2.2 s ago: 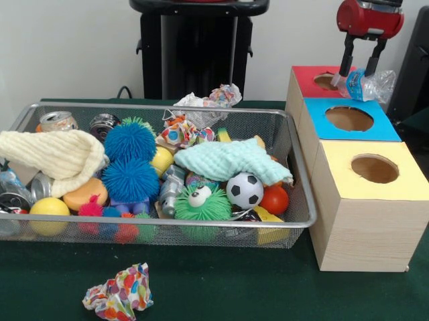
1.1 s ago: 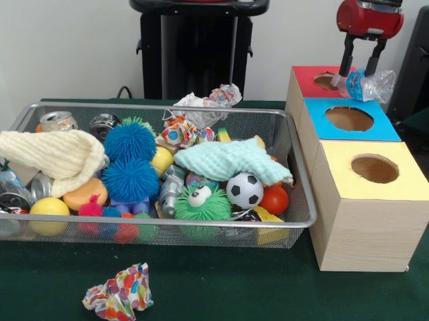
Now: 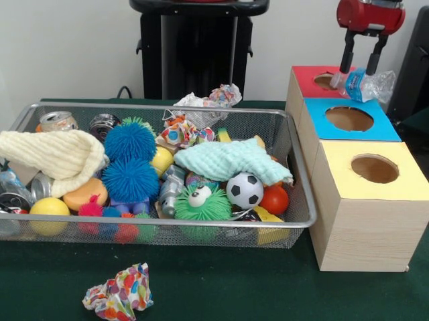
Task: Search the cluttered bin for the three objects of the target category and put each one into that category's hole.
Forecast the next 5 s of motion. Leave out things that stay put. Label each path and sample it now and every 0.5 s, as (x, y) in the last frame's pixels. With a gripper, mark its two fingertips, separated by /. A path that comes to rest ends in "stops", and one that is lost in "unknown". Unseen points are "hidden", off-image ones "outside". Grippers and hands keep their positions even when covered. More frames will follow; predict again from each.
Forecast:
gripper: (364, 73)/(346, 71) (363, 72)/(345, 70) (367, 68)/(348, 67) (367, 68)/(348, 67) (365, 68)/(347, 67) (364, 67)/(346, 66) (369, 57)/(350, 56) (378, 49)/(359, 48) (379, 48)/(360, 48) (383, 52)/(364, 51) (383, 57)/(364, 56)

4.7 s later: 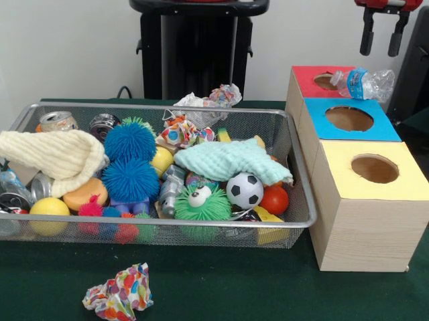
gripper: (386, 54)/(367, 53) (378, 59)/(359, 58) (370, 60)/(351, 59) (373, 56)/(354, 56) (384, 47)/(366, 47) (388, 42)/(370, 42) (382, 43)/(364, 43) (373, 45)/(355, 45) (370, 54)/(353, 53) (366, 62)/(349, 61) (359, 67)/(341, 67)

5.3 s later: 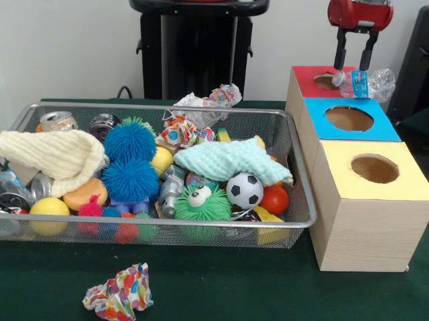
gripper: (358, 69)/(340, 68) (357, 69)/(340, 68) (358, 68)/(340, 67) (361, 64)/(344, 63) (364, 60)/(346, 59) (370, 52)/(352, 51) (372, 44)/(355, 43) (379, 37)/(363, 36) (383, 33)/(368, 32) (383, 34)/(367, 34) (377, 40)/(361, 39)

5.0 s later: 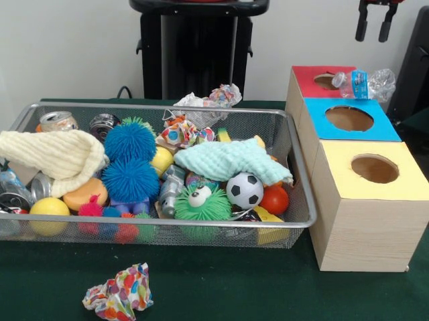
gripper: (377, 39)/(361, 39) (369, 46)/(353, 45) (359, 45)/(343, 44) (357, 48)/(342, 47) (355, 51)/(340, 50) (364, 50)/(350, 49) (373, 46)/(358, 45) (378, 46)/(362, 44) (384, 46)/(368, 44) (381, 47)/(365, 45) (379, 52)/(362, 50)

